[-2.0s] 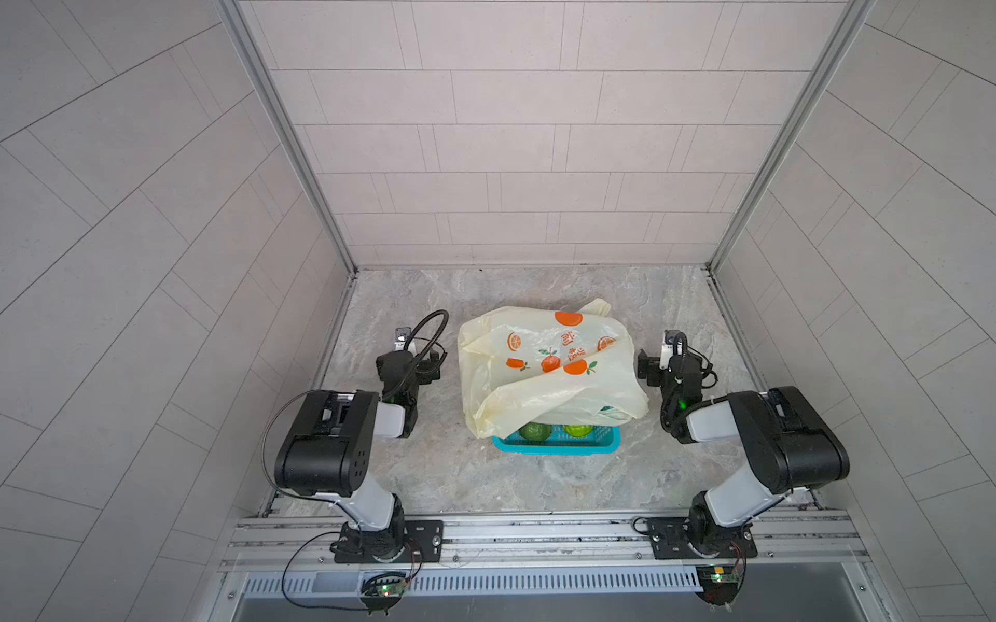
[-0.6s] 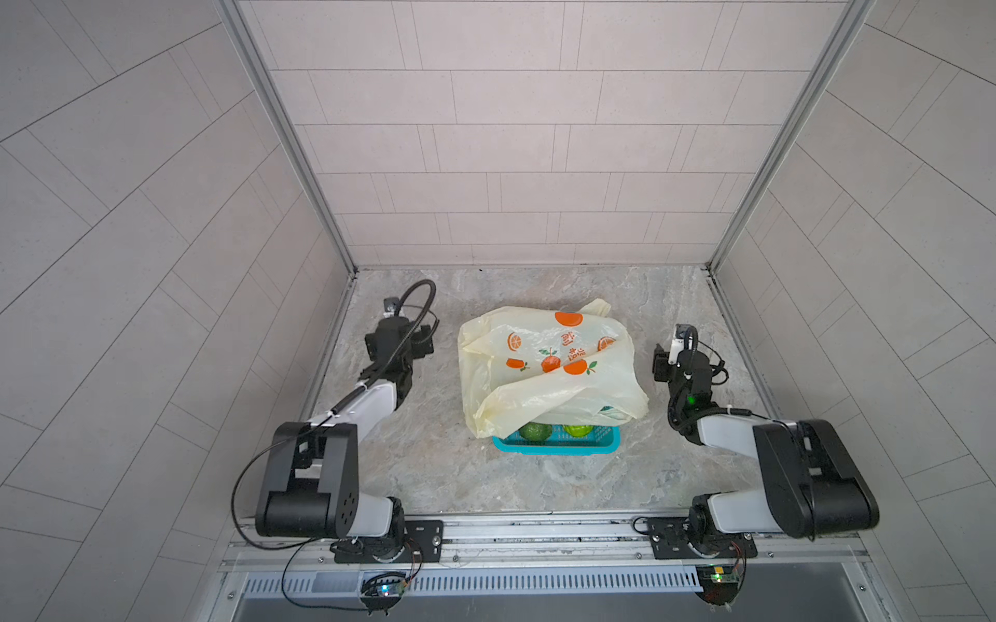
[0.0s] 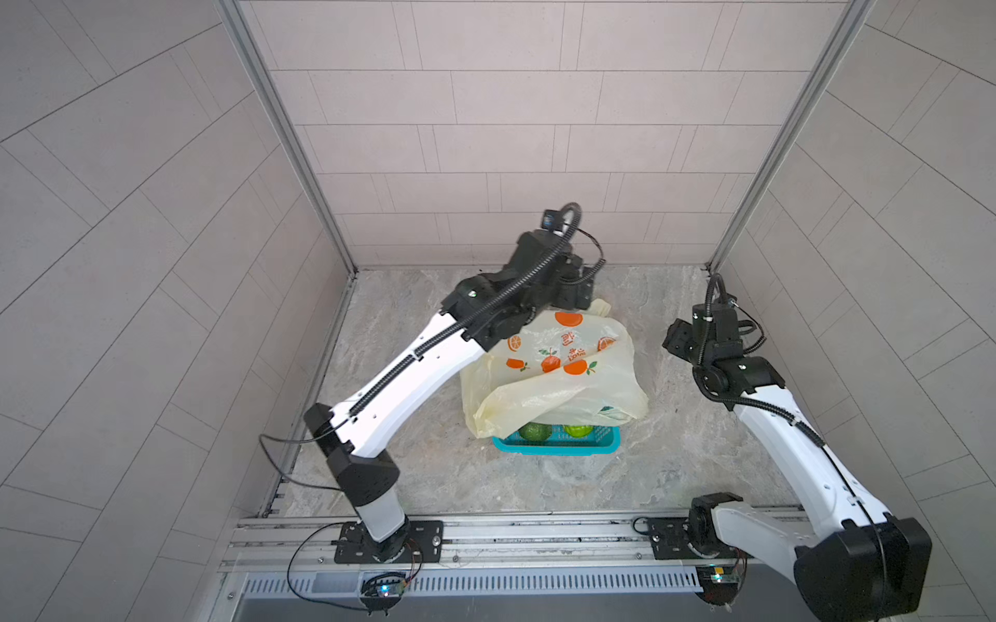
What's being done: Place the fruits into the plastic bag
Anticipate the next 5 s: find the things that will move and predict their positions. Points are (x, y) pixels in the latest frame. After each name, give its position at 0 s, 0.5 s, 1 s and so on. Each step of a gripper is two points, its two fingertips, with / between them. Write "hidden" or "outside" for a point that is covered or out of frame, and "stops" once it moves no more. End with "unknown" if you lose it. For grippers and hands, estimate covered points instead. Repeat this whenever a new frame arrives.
pale yellow plastic bag: (548, 370) (548, 370) (517, 363) (495, 366) (484, 371) (476, 373) (471, 368) (460, 370) (451, 370) (457, 370) (459, 370)
left gripper: (576, 302)/(591, 305) (641, 389)/(649, 383) (552, 347)/(556, 348) (501, 335)/(497, 349) (482, 346)/(477, 360) (468, 358)/(468, 362) (447, 363)/(448, 367) (430, 360)/(431, 363) (432, 361)/(434, 364) (439, 357)/(440, 360) (444, 359)/(445, 362)
right gripper: (666, 342)/(679, 333) (679, 347)/(688, 334) (649, 356)/(657, 342) (598, 367)/(605, 350) (550, 369)/(556, 350) (512, 364)/(517, 345) (510, 352)/(512, 343) (526, 349)/(528, 342) (563, 361)/(567, 343) (580, 370)/(588, 348) (575, 363)/(585, 344)

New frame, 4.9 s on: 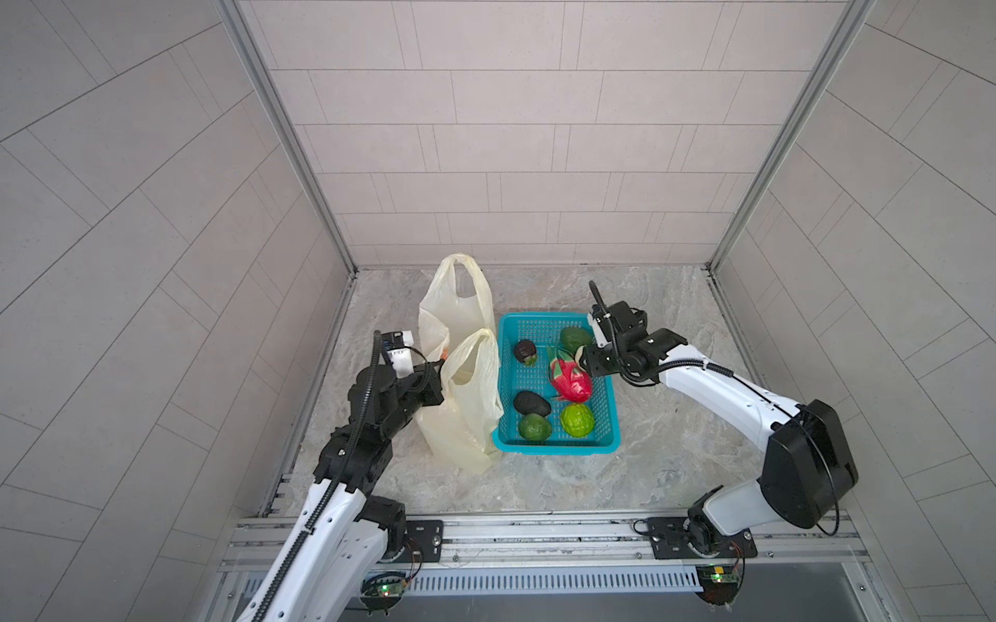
pale yellow plastic bag: (459, 370) (459, 370) (458, 369) (458, 372) (456, 377) (457, 380) (454, 378) (452, 376) (452, 376) (465, 368) (482, 372)
cream-colored pear: (588, 359) (561, 335) (495, 341) (466, 362) hidden hidden hidden hidden hidden hidden hidden
left gripper: (444, 359)/(445, 362) (445, 359)/(446, 362) (442, 357)/(443, 360) (438, 358)/(440, 361) (424, 360)/(425, 364) (424, 363)/(425, 366) (434, 366)/(435, 369) (438, 369)/(439, 372) (439, 370)/(440, 373) (440, 359)/(442, 362) (451, 344)/(453, 347)
right gripper: (580, 369)/(588, 348) (555, 343)/(571, 327) (492, 351)/(505, 333) (464, 366)/(477, 351) (469, 373)/(475, 351) (473, 374)/(476, 351) (469, 374)/(472, 351) (473, 367)/(476, 346) (478, 362)/(480, 350) (521, 350)/(523, 345) (546, 362)/(548, 358)

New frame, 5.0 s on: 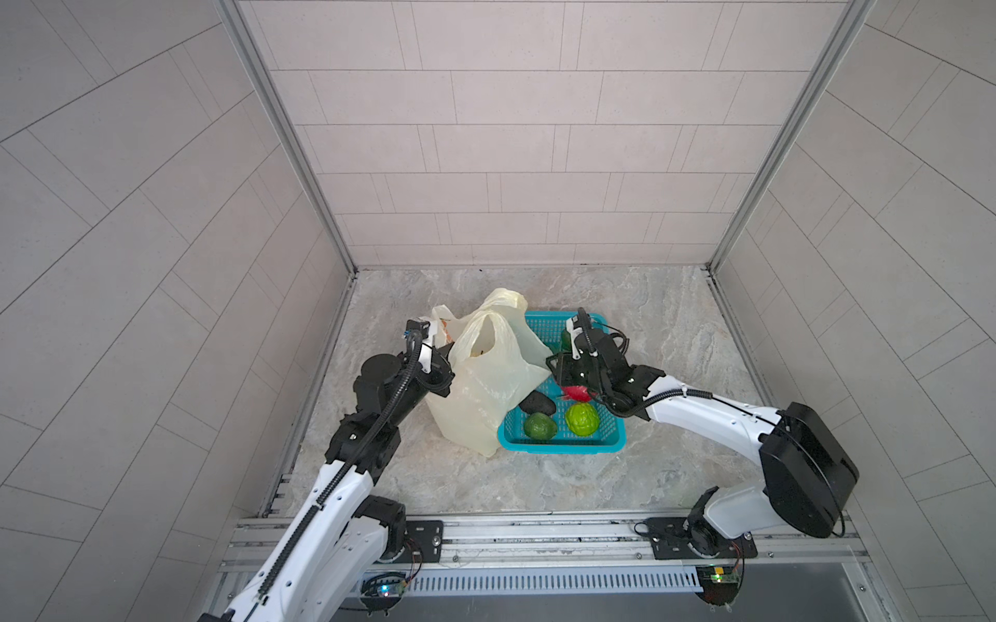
green avocado: (576, 339) (576, 339) (576, 339) (576, 339) (577, 334) (545, 333) (497, 340) (493, 370) hidden hidden hidden
left gripper: (451, 344)/(453, 347) (459, 358)/(460, 361) stops
right gripper: (546, 362)/(548, 358) (554, 342)/(559, 330) (559, 347)/(572, 332) (563, 346)/(581, 332) (567, 342)/(585, 328) (537, 343)/(555, 324) (490, 351)/(506, 331) (481, 374)/(499, 356) (476, 382)/(496, 363) (499, 363)/(516, 346) (547, 358)/(563, 344)

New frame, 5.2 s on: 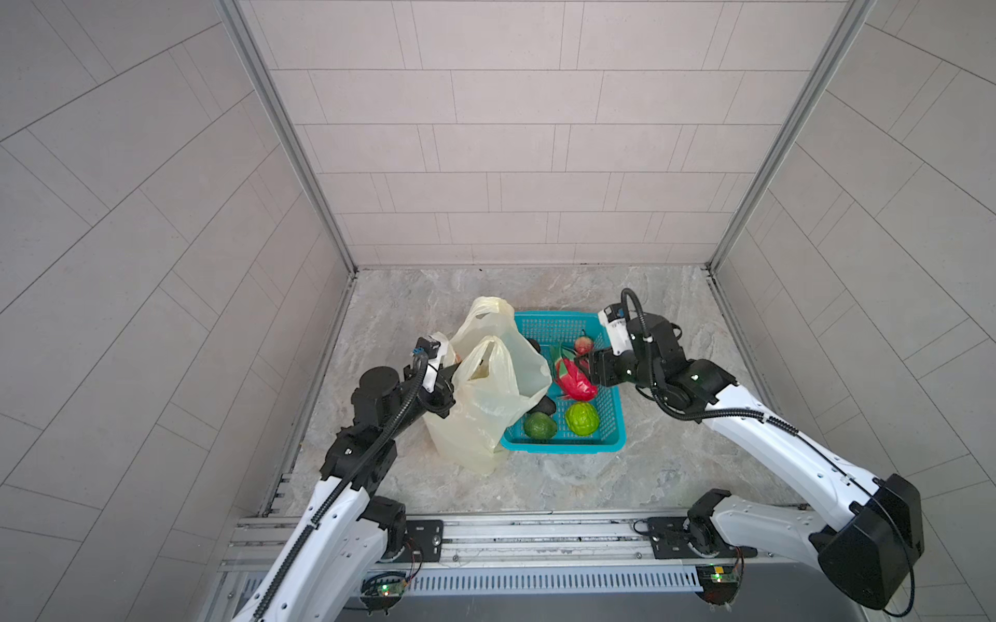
bumpy bright green fruit: (582, 418) (582, 418) (585, 420) (576, 395) (568, 369) (530, 353) (483, 374) (480, 380) (482, 373) stops
right gripper: (573, 362)/(588, 350) (568, 423)/(590, 404) (571, 429)/(593, 409) (563, 404)/(586, 385) (555, 378)/(578, 361) (517, 361)/(541, 343) (472, 381)/(493, 360) (471, 387)/(492, 364) (482, 378)/(500, 356) (529, 356)/(546, 341) (556, 376)/(571, 362)

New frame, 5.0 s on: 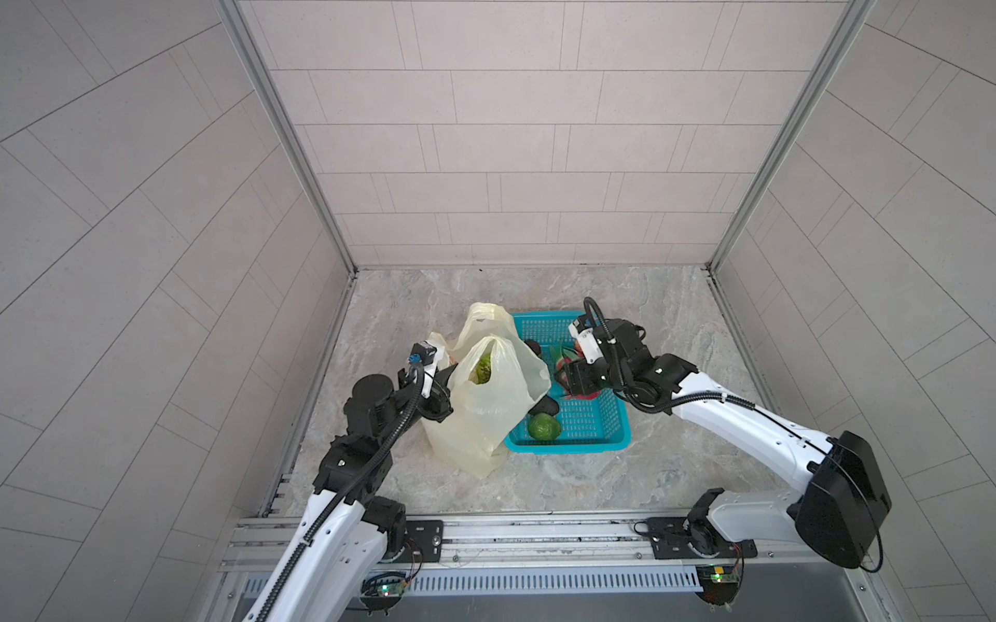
black avocado: (542, 404) (542, 404) (540, 406) (549, 390) (557, 361) (532, 365) (495, 382) (484, 392) hidden hidden hidden
right gripper: (556, 376)/(571, 362) (528, 412)/(546, 393) (529, 415)/(546, 397) (539, 398)/(557, 381) (548, 370)/(566, 353) (523, 375)/(540, 357) (485, 390)/(502, 371) (476, 399)/(492, 376) (502, 412)/(519, 391) (531, 425)/(551, 408) (542, 433)/(562, 418)

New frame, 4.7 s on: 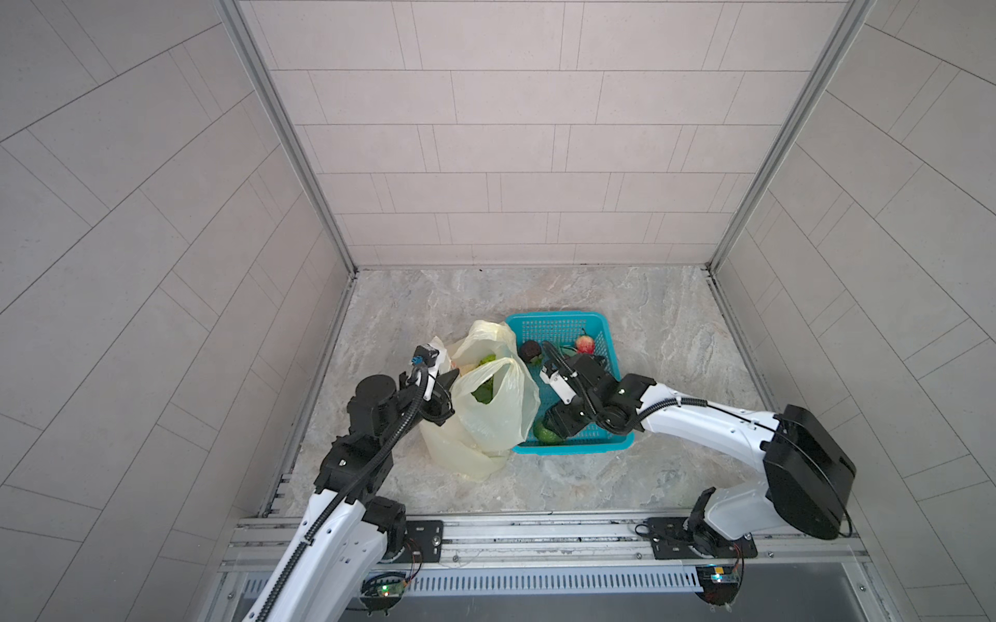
round dark green fruit: (549, 429) (553, 422) (560, 402) (533, 372) (496, 385) (488, 390) stops
right gripper: (543, 431)/(563, 415) (543, 428)/(564, 413) (550, 408)/(570, 393) (526, 382)/(543, 361) (486, 394)/(504, 374) (477, 397)/(496, 377) (477, 396)/(496, 375) (506, 381)/(523, 364) (538, 359)/(551, 345) (524, 355)/(538, 340) (524, 353)/(540, 342)

